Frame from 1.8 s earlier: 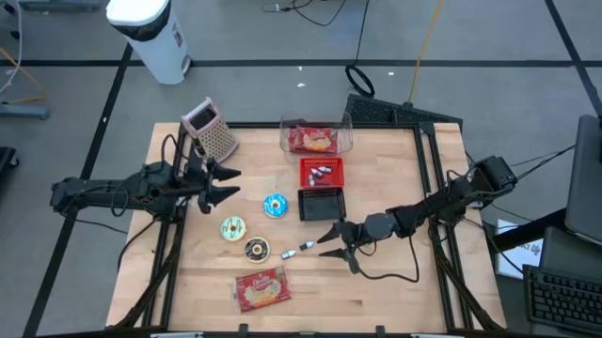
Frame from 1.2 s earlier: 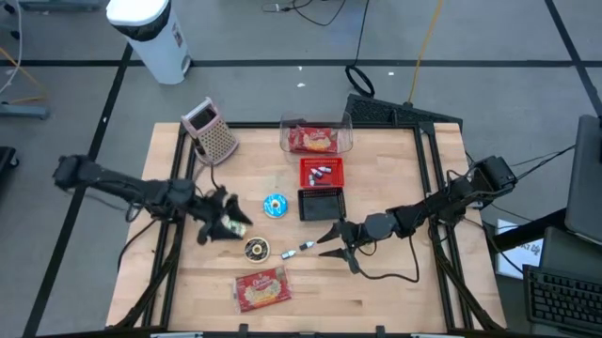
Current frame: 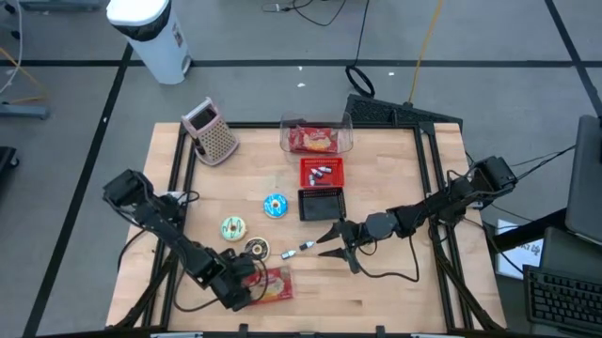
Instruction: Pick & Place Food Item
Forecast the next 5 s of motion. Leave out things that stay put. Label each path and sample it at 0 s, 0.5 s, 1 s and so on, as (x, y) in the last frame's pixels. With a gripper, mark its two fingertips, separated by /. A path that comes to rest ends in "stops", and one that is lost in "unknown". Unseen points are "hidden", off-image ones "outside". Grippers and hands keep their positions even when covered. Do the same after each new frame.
red snack packet: (266, 286) (269, 282) (271, 280) (275, 280) (281, 275) (286, 265) (290, 258) (291, 258) (291, 258) (292, 259) (297, 264)
robot's left gripper: (243, 273)/(249, 291) (245, 268)/(249, 283) (248, 278)/(248, 278) (257, 273)/(257, 273) (263, 270)/(263, 270) (269, 258)/(269, 258) (274, 252)/(274, 252) (274, 252)/(274, 252) (274, 253)/(274, 254) (274, 247)/(279, 263) (271, 266)/(272, 294)

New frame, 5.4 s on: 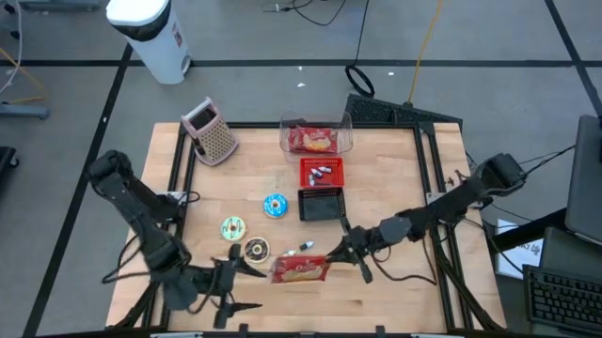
red snack packet: (300, 269) (315, 259) (319, 259) (320, 252) (320, 233) (320, 208) (321, 177) (331, 139) (324, 118) (316, 122) (317, 135)
robot's left gripper: (267, 277)/(263, 305) (248, 241)/(239, 265) (232, 218)/(223, 238) stops
robot's right gripper: (325, 259)/(325, 259) (343, 251)/(343, 251) (347, 254)/(347, 254) (345, 247)/(345, 246) (350, 241)/(350, 240) (346, 213)/(346, 212) (344, 181)/(344, 181) (355, 140)/(355, 140) (348, 117)/(348, 116) (332, 129)/(332, 129) (336, 135)/(336, 134)

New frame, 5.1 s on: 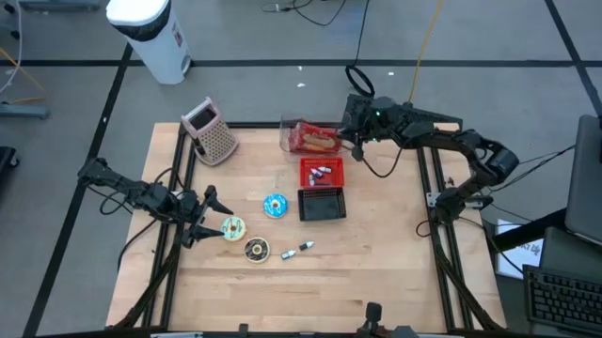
robot's right gripper: (336, 134)/(336, 134) (336, 141)/(336, 141) (337, 141)/(339, 136) (331, 139)/(333, 132) (328, 140)/(330, 136) (321, 144)/(321, 144) (326, 135)/(326, 135) (320, 129)/(320, 129) (327, 170)/(327, 170) (326, 241)/(325, 237) (312, 254)/(310, 240)

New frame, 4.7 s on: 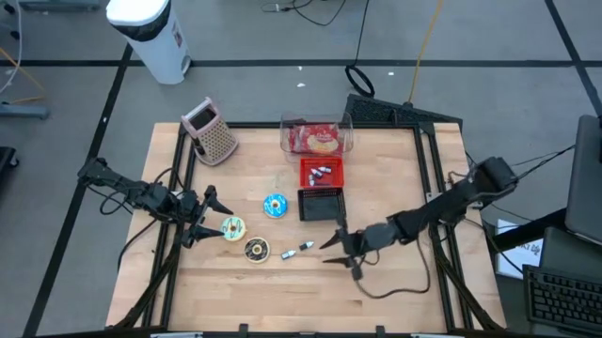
small bottle with black band: (307, 245) (307, 245) (307, 245) (307, 246) (307, 246) (307, 245) (307, 244) (313, 241) (315, 235) (313, 221) (313, 203)
robot's right gripper: (323, 260)/(320, 249) (311, 252)/(308, 239) (310, 251)/(309, 241) (309, 248)/(308, 243) (309, 248)/(308, 244) (309, 247)/(308, 244) (310, 246)/(309, 242) (319, 241)/(318, 237) (319, 239)/(319, 235) (316, 222)/(316, 219) (315, 205)/(316, 202)

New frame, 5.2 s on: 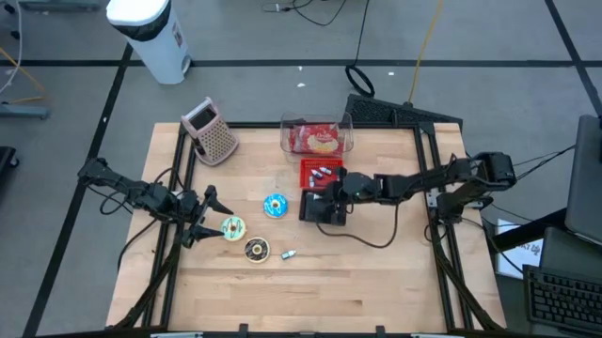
small bottle with black band: (313, 196) (320, 185) (326, 178) (328, 177) (328, 177) (328, 177) (328, 177) (328, 177) (329, 179) stops
robot's right gripper: (316, 198)/(316, 195) (320, 183)/(321, 180) (327, 173)/(328, 170) (327, 173)/(328, 170) (327, 173)/(328, 170) (327, 173)/(328, 170) (327, 173)/(328, 170) (327, 173)/(328, 170) (327, 174)/(328, 170) (326, 176)/(329, 168) (319, 194)/(321, 186)

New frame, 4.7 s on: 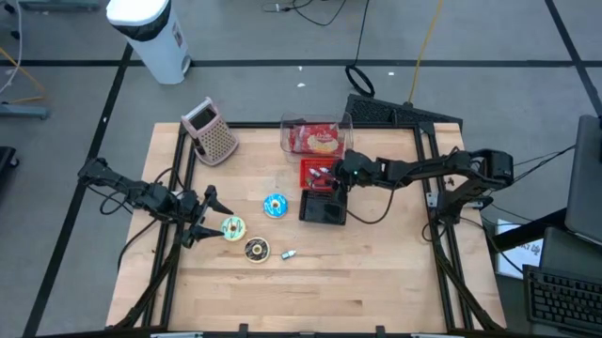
small bottle with teal band: (289, 254) (289, 254) (289, 254) (289, 254) (289, 254) (289, 254) (289, 254) (288, 255) (288, 254) (290, 251) (321, 245)
robot's right gripper: (324, 180)/(327, 172) (316, 207)/(317, 199) (317, 244)/(316, 234) (307, 265)/(305, 255) (298, 259)/(295, 243) (296, 262)/(293, 247) (293, 260)/(291, 248) (292, 258)/(291, 253) (291, 256)/(291, 253) (293, 252)/(293, 249) (323, 247)/(322, 244)

